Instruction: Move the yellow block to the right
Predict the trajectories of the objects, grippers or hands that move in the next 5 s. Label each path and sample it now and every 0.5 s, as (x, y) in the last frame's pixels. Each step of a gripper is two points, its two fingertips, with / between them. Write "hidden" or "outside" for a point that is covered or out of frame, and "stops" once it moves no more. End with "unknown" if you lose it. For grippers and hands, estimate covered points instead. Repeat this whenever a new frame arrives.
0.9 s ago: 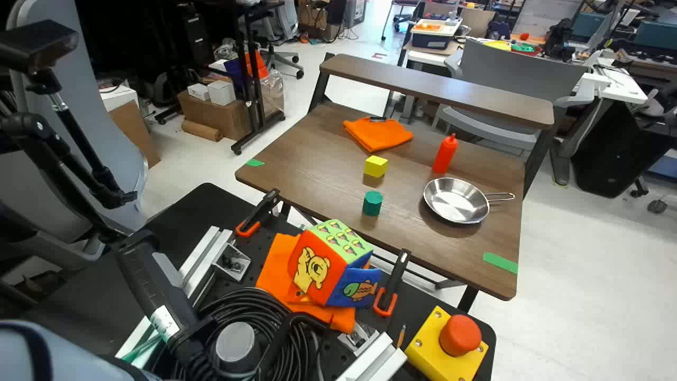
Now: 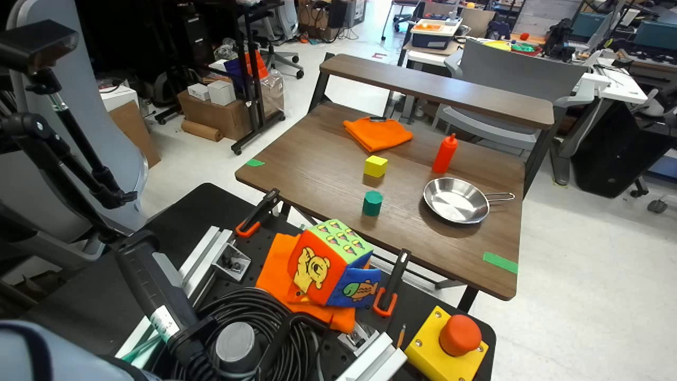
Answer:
yellow block: (376, 166) (376, 166) (376, 166) (376, 166) (376, 166) (373, 164) (408, 147) (462, 124) (502, 131) (491, 160) (494, 160)
gripper: (335, 26)/(276, 4) (380, 75)/(328, 61) (398, 125)/(355, 115) (396, 150)/(360, 140) (395, 161)/(361, 152) (383, 168)/(365, 163) (394, 150)/(379, 147) (456, 115)/(439, 108) (518, 139)/(500, 129) (500, 170)/(485, 159) (506, 169)/(492, 160)

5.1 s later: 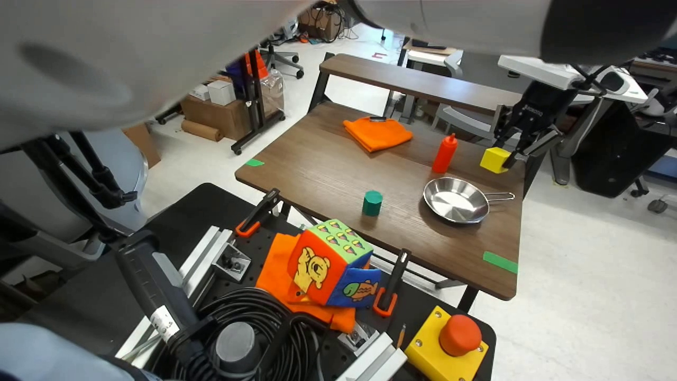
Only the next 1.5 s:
yellow block: (495, 160) (487, 156) (483, 163) (478, 169)
gripper: (505, 169)/(491, 159) (495, 164)/(485, 155) (487, 171)/(479, 162) (485, 175)/(476, 162)

